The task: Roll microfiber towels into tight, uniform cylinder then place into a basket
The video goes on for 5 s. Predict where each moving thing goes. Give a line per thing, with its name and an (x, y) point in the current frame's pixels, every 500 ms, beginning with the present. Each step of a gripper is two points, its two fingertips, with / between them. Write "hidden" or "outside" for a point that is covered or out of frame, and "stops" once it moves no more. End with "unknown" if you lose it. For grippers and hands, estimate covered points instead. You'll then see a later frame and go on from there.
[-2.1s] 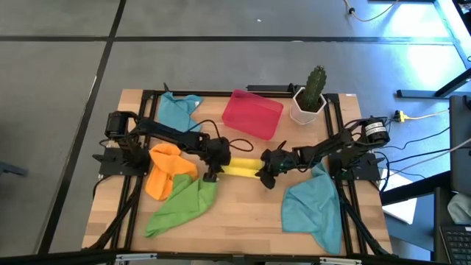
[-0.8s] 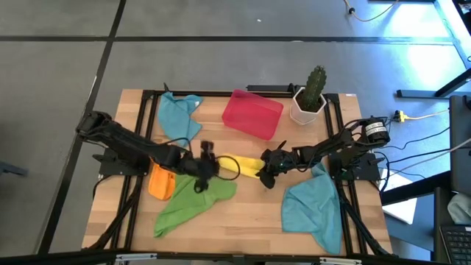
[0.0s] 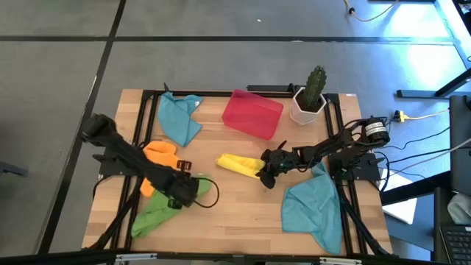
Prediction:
robot's left gripper: (189, 180)/(188, 187) (221, 176)/(219, 182) (235, 162)/(234, 168) (233, 162)/(231, 168) (232, 162)/(230, 168) (232, 160)/(230, 167) (232, 160)/(230, 167) (233, 159)/(231, 167) (233, 154)/(230, 164) (233, 152)/(231, 160) (232, 156)/(232, 156)
robot's right gripper: (258, 176)/(258, 176) (258, 176)/(258, 176) (258, 176)/(258, 176) (255, 178)/(256, 173) (256, 173)/(256, 162) (253, 175)/(253, 175) (253, 165)/(254, 164) stops

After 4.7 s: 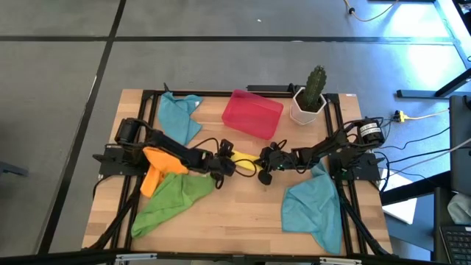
rolled yellow towel: (245, 160) (245, 160) (246, 154) (250, 137) (253, 128) (254, 123) (252, 122) stops
robot's left gripper: (233, 153)/(231, 159) (232, 157)/(232, 157) (234, 151)/(234, 151) (242, 124)/(242, 124) (243, 117)/(243, 117) (243, 117)/(243, 117) (240, 114)/(240, 114) (246, 107)/(246, 107) (244, 114)/(244, 114) (240, 118)/(239, 122) (237, 115)/(235, 121)
robot's right gripper: (255, 164)/(255, 164) (254, 161)/(254, 161) (258, 154)/(258, 152) (259, 149)/(259, 147) (258, 135)/(263, 125) (254, 128)/(262, 117) (263, 117)/(263, 117) (270, 105)/(270, 104) (268, 115)/(268, 115) (264, 123)/(265, 123) (262, 129)/(263, 123)

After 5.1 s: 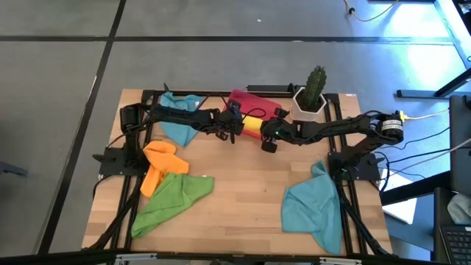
rolled yellow towel: (249, 124) (249, 123) (247, 122) (247, 121) (247, 121) (244, 121) (240, 120) (236, 119) (234, 119) stops
pink plastic basket: (251, 115) (252, 115) (251, 115) (250, 115) (250, 115) (247, 114) (243, 113) (238, 112) (236, 112) stops
robot's left gripper: (237, 114)/(235, 120) (233, 105)/(231, 115) (227, 119)/(229, 130) (217, 132)/(219, 143) (188, 130)/(190, 141) (185, 126)/(187, 136) stops
robot's right gripper: (261, 129)/(264, 123) (264, 130)/(266, 124) (260, 143)/(262, 137) (261, 160)/(262, 154) (265, 157)/(266, 152) (271, 138)/(271, 138) (279, 124)/(280, 124) (267, 114)/(267, 114) (263, 116)/(264, 115) (253, 144)/(254, 143) (255, 131)/(256, 131)

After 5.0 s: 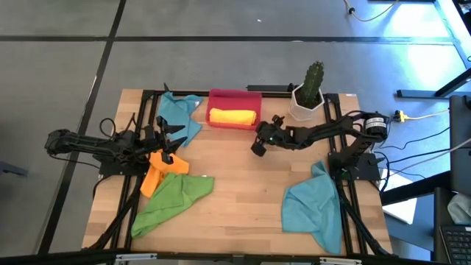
robot's right gripper: (255, 131)/(256, 131) (253, 135)/(253, 135) (243, 146)/(243, 145) (230, 171)/(230, 171) (220, 187)/(220, 187) (219, 187)/(219, 186) (219, 186)/(219, 186) (218, 186)/(218, 185) (217, 184)/(217, 183) (216, 183)/(214, 180) (216, 183)/(214, 174)

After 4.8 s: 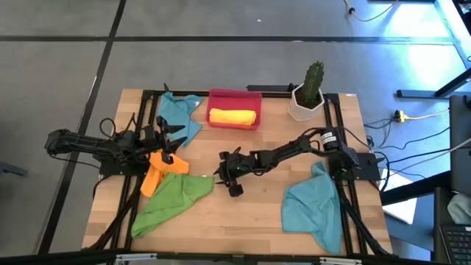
green towel: (171, 201) (171, 201) (174, 199) (185, 193) (197, 188) (205, 183) stops
robot's left gripper: (186, 127)/(188, 137) (186, 127)/(188, 137) (186, 127)/(188, 137) (187, 128)/(189, 138) (185, 128)/(187, 137) (198, 143)/(198, 153) (218, 161)/(219, 171) (228, 178)/(228, 188) (227, 180)/(227, 190) (223, 184)/(227, 194) (223, 178)/(227, 187)
robot's right gripper: (217, 184)/(214, 176) (212, 182)/(210, 175) (211, 173)/(211, 172) (218, 165)/(218, 165) (235, 156)/(235, 156) (238, 149)/(238, 149) (239, 150)/(239, 150) (239, 150)/(239, 150) (240, 150)/(240, 150) (241, 154)/(241, 153) (240, 156)/(240, 156)

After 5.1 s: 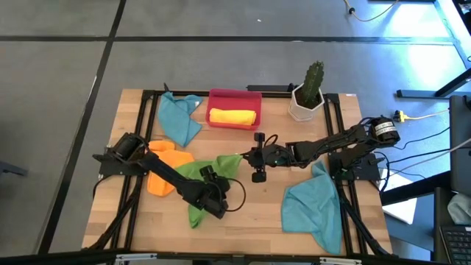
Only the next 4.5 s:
robot's left gripper: (222, 177)/(226, 186) (222, 178)/(225, 187) (222, 178)/(225, 187) (226, 182)/(227, 188) (226, 186)/(226, 186) (226, 185)/(226, 185) (226, 190)/(226, 190) (227, 186)/(227, 190) stops

